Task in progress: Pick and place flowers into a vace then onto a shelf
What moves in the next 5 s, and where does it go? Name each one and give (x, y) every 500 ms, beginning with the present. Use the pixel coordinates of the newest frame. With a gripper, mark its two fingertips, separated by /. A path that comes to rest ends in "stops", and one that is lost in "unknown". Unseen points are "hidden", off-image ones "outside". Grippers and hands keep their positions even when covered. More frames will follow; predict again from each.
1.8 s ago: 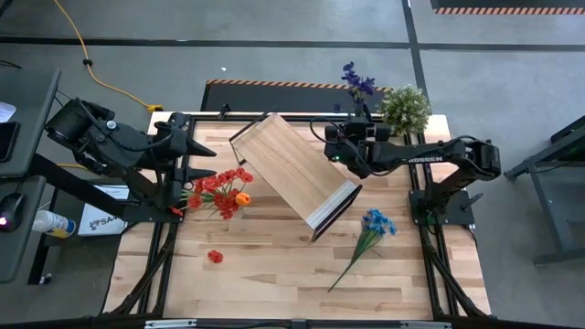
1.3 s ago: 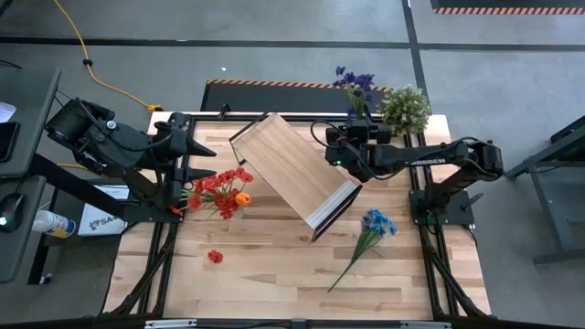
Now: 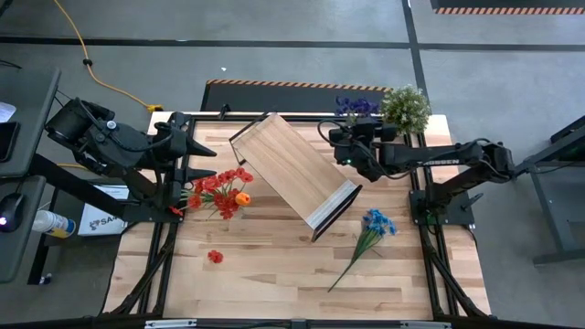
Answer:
robot's right gripper: (349, 114)/(365, 113) (349, 113)/(369, 110) (351, 109)/(371, 107) (343, 108)/(363, 105) (347, 104)/(367, 102) (346, 95)/(366, 92) (345, 106)/(361, 95) (352, 196)/(347, 178) (361, 250)/(363, 245) (378, 260)/(389, 254) (374, 258)/(390, 252)

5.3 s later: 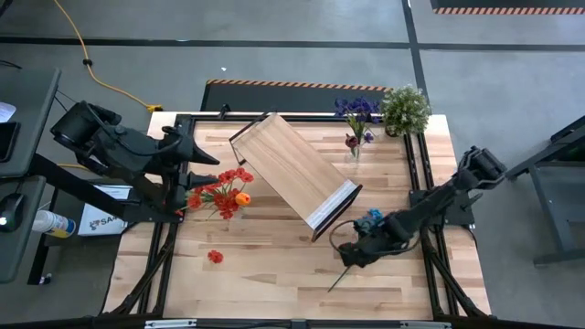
blue flower bunch: (369, 238) (369, 238) (369, 238) (370, 239) (370, 240) (367, 240) (367, 240) (383, 234) (387, 211) (374, 170) (381, 125)
robot's left gripper: (220, 163)/(220, 182) (211, 161)/(209, 180) stops
robot's right gripper: (352, 260)/(368, 256) (358, 258)/(375, 254) (355, 252)/(373, 249) (353, 259)/(371, 256) (356, 261)/(372, 259) (359, 263)/(368, 262) (366, 263)/(368, 263) (385, 262)/(385, 262) (400, 238)/(401, 238) (369, 204)/(369, 204) (363, 157)/(363, 157)

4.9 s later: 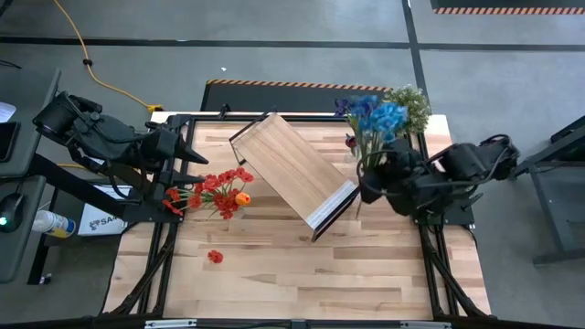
blue flower bunch: (377, 133) (399, 94) (393, 96) (387, 98) (384, 99) (382, 100) (381, 99) (374, 100) (368, 102) (367, 105) (364, 107)
robot's right gripper: (362, 170)/(363, 170) (374, 119)/(374, 119) (384, 94)/(385, 94) (379, 109)/(379, 109) (367, 118)/(368, 118) (374, 112)/(374, 112) (372, 114)/(372, 114) (365, 115)/(366, 115) (364, 115)/(364, 115) (365, 114)/(366, 113) (363, 118)/(363, 118)

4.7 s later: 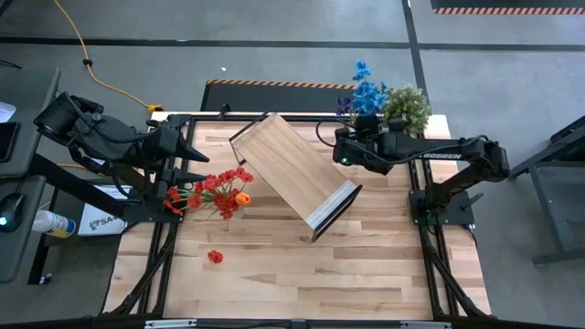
blue flower bunch: (367, 105) (362, 108) (357, 112) (353, 112) (349, 115) (345, 122) (343, 130) (345, 133) (346, 128) (346, 120) (347, 118)
robot's right gripper: (365, 114)/(365, 114) (362, 118)/(363, 118) (358, 127)/(361, 126) (355, 134)/(363, 131) (357, 148)/(367, 144) (356, 153)/(366, 149) (362, 150)/(373, 146) (366, 147)/(376, 143) (369, 141)/(380, 137) (368, 134)/(379, 130) (370, 144)/(381, 139)

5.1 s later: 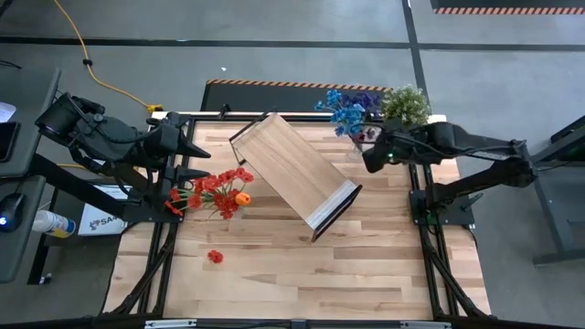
robot's left gripper: (212, 156)/(211, 176) (211, 158)/(210, 178) (210, 163)/(209, 182) (203, 205)/(203, 219) (190, 257)/(192, 273) (200, 286)/(208, 300) (217, 298)/(229, 309) (225, 286)/(237, 294) (224, 265)/(236, 272) (223, 237)/(236, 242) (226, 228)/(239, 233)
robot's right gripper: (372, 148)/(383, 143) (383, 172)/(393, 165) (387, 192)/(396, 187) (386, 196)/(395, 191) (380, 197)/(389, 192) (377, 193)/(385, 185) stops

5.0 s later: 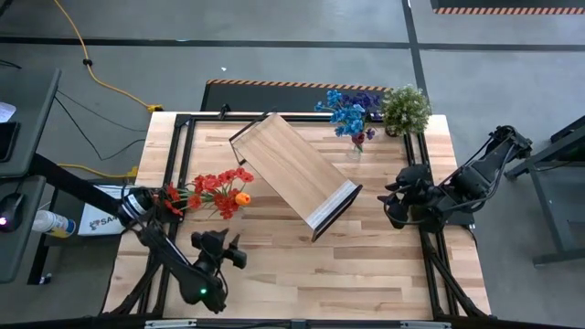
robot's left gripper: (226, 228)/(239, 233) (230, 226)/(243, 231) (233, 228)/(246, 234) (236, 227)/(248, 234) (236, 226)/(253, 236) (232, 221)/(249, 231) (226, 218)/(242, 226) (228, 220)/(244, 227) (238, 231)/(255, 239) (240, 242)/(256, 249) (240, 241)/(257, 249)

